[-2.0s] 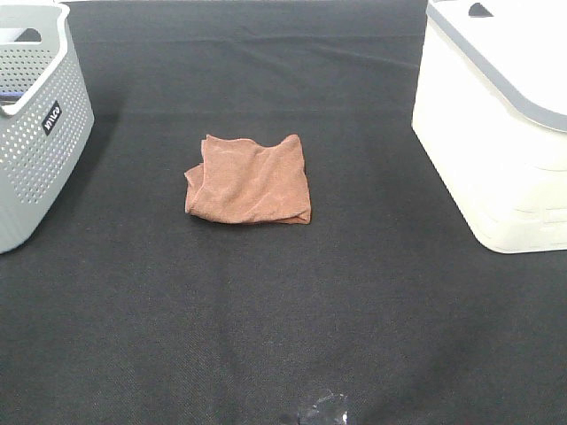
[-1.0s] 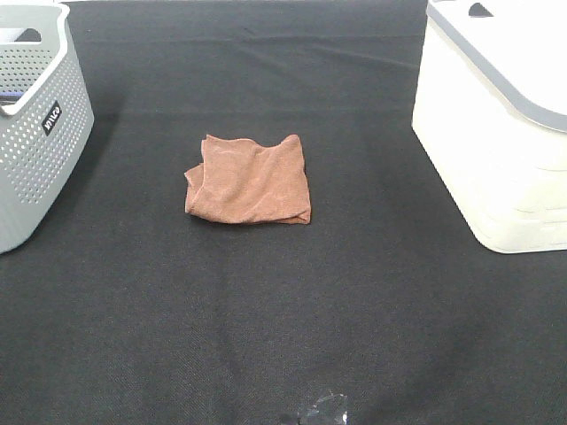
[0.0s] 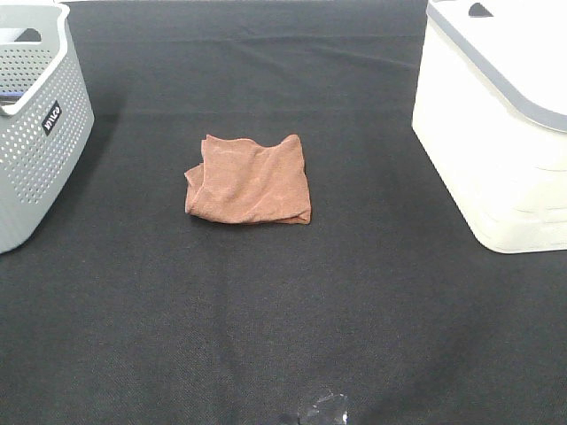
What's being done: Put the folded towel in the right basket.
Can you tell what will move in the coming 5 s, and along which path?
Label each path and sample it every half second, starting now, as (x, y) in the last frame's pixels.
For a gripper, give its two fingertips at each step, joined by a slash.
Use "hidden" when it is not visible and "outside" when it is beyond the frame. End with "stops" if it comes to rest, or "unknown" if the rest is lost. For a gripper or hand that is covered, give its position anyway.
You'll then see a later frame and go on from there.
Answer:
black robot gripper: outside outside outside outside outside outside (425, 46)/(503, 104) (309, 78)/(386, 121) (284, 105)/(354, 141) (291, 136)/(351, 167) (277, 153)/(332, 182)

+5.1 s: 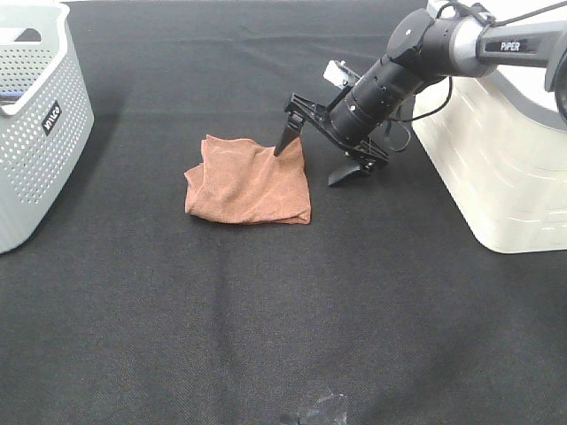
folded brown towel: (250, 181) (242, 182) (226, 186) (258, 155) (368, 55) (447, 21) (490, 61) (533, 102) (547, 115) stops
black robot gripper: (276, 155)/(330, 184) (238, 155)/(290, 181) (213, 170)/(251, 185) (225, 185)/(241, 188) outside outside outside (558, 23)/(565, 49) outside outside outside

